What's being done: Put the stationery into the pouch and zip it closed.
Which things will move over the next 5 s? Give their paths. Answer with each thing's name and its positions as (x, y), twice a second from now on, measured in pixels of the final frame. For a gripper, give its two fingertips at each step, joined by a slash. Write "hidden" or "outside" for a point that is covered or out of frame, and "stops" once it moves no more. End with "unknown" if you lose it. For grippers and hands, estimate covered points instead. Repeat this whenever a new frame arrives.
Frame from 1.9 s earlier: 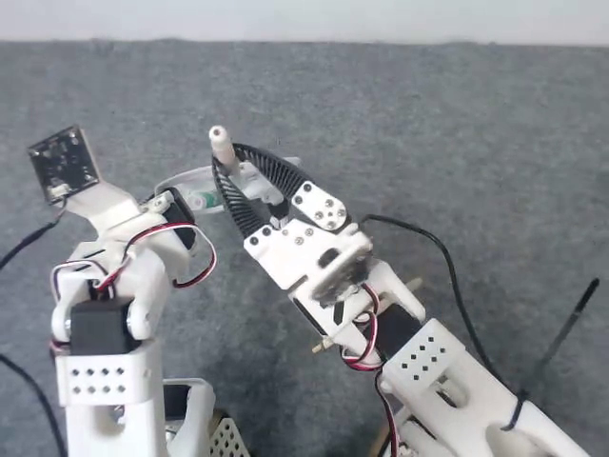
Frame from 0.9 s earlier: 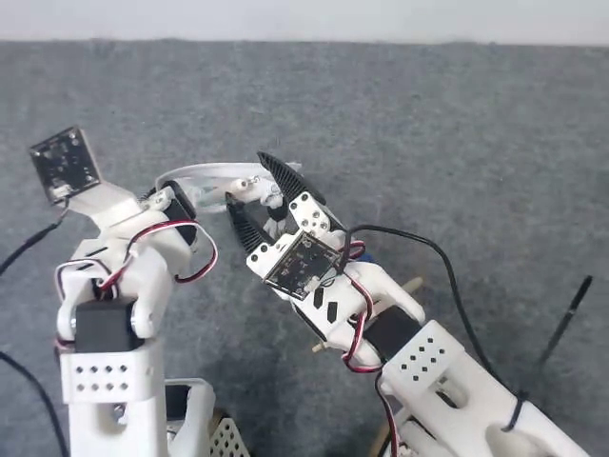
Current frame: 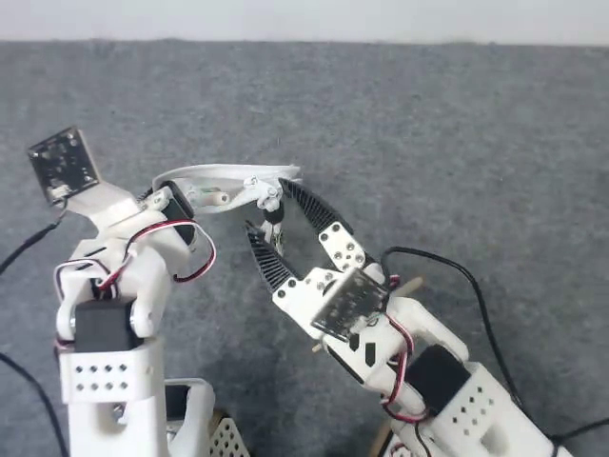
translucent zipper pouch: (225, 189) (219, 185) (211, 181) stops
white pen: (217, 198) (209, 196) (198, 192) stops
beige pen: (367, 315) (367, 315) (367, 315) (367, 315) (367, 315) (367, 315) (366, 315) (372, 316) (379, 312) (380, 292) (374, 264)
left gripper: (167, 192)/(174, 197) (161, 192)/(167, 197) (150, 191)/(157, 196) stops
right gripper: (245, 221)/(279, 178) (286, 231)/(323, 196) (333, 243)/(371, 226) (356, 261)/(396, 253) (365, 276)/(405, 268) (379, 288)/(414, 280) (387, 290)/(411, 291) (387, 277)/(404, 282) (387, 262)/(404, 266) (391, 243)/(408, 245) (388, 221)/(406, 219)

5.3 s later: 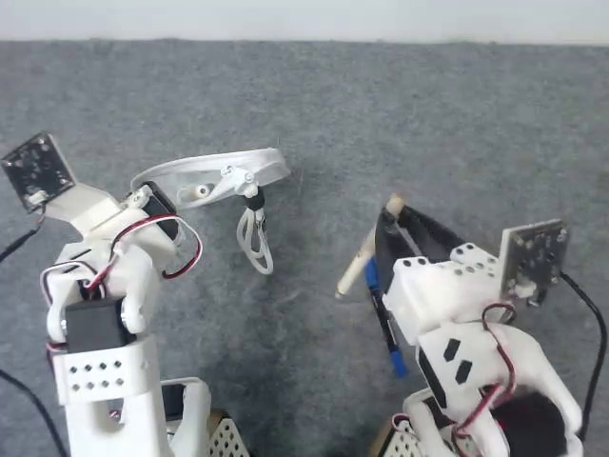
beige pen: (368, 247) (331, 204) (331, 166) (234, 160) (213, 168) (202, 185) hidden hidden hidden hidden hidden
right gripper: (383, 208)/(402, 205) (349, 178)/(376, 172) (360, 150)/(396, 146) (237, 149)/(261, 134) (205, 155)/(220, 142) (195, 187)/(214, 160) (213, 199)/(240, 160) (259, 209)/(272, 195) (304, 235)/(313, 229) (338, 259)/(349, 253) (352, 270)/(371, 263)

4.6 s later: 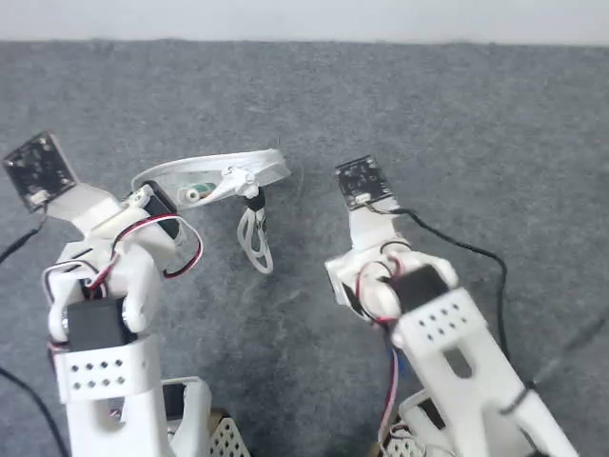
blue marker: (383, 314) (383, 314) (381, 314) (379, 322) (379, 336) (375, 330) (365, 310) (331, 284) (294, 237) (272, 196) (236, 180)
right gripper: (344, 264)/(356, 258) (354, 271)/(375, 264) (357, 275)/(379, 267) (358, 284)/(375, 277) (352, 289)/(367, 283) (345, 276)/(361, 270) (340, 256)/(358, 251) (311, 236)/(331, 230) (282, 197)/(305, 186) (268, 168)/(300, 153) (238, 163)/(273, 142)

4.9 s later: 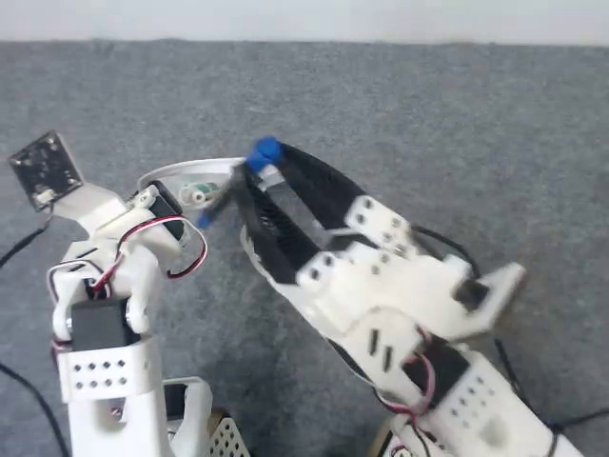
blue marker: (239, 182) (225, 174) (211, 165) (195, 161) (197, 177) (218, 188) (219, 199) (221, 196) (222, 191) (226, 188) (231, 189)
left gripper: (155, 190)/(162, 195) (155, 190)/(162, 195) (155, 190)/(162, 195) (157, 192)/(164, 197) (159, 192)/(166, 197) (160, 192)/(167, 197) (160, 192)/(167, 197) (160, 192)/(167, 197) (160, 192)/(167, 197) (163, 192)/(169, 196) (169, 192)/(176, 197)
right gripper: (242, 165)/(278, 144) (222, 157)/(254, 137) (202, 149)/(230, 130) (180, 148)/(203, 129) (186, 175)/(202, 155) (198, 177)/(222, 144) (213, 181)/(234, 163) (212, 196)/(224, 189) (198, 200)/(206, 194) (216, 199)/(225, 192) (252, 202)/(262, 195)

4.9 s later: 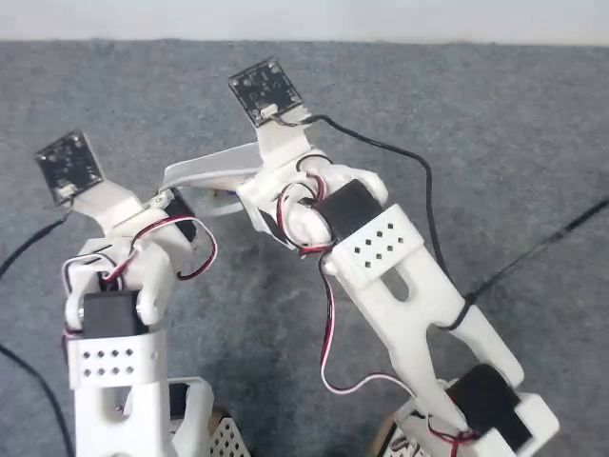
right gripper: (249, 202)/(259, 195) (265, 202)/(276, 195) (281, 203)/(293, 195) (289, 208)/(307, 198) (286, 223)/(316, 207) (284, 226)/(321, 207) (282, 214)/(319, 196) (279, 200)/(313, 181) (273, 197)/(308, 176) (273, 196)/(300, 181) (273, 195)/(291, 186)

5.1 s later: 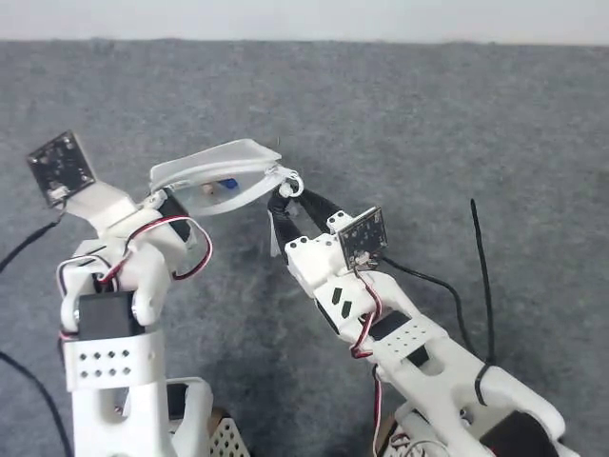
translucent zipper pouch: (217, 177) (217, 177) (217, 176) (216, 176) (216, 176) (216, 177) (216, 177) (218, 181) (232, 190) (280, 206) (345, 227)
beige pen: (208, 188) (208, 188) (207, 188) (207, 188) (207, 188) (207, 188) (207, 188) (207, 189) (220, 193) (240, 194) hidden
blue marker: (227, 183) (227, 182) (226, 181) (226, 180) (226, 180) (226, 180) (226, 181) (227, 185) (239, 199) (254, 209) hidden
left gripper: (164, 192)/(170, 197) (164, 192)/(170, 197) (164, 192)/(170, 197) (164, 192)/(170, 197) (164, 192)/(170, 197) (164, 192)/(170, 197) (164, 192)/(170, 197) (159, 190)/(174, 191) (160, 182)/(198, 179) (204, 177)/(266, 192) (274, 186)/(342, 234)
right gripper: (273, 195)/(289, 187) (274, 200)/(295, 187) (274, 206)/(301, 187) (273, 198)/(301, 182) (276, 192)/(306, 177) (276, 191)/(299, 181) (276, 191)/(292, 186) (270, 208)/(284, 202) (259, 258)/(271, 248) (257, 297)/(270, 285) (269, 305)/(281, 293)

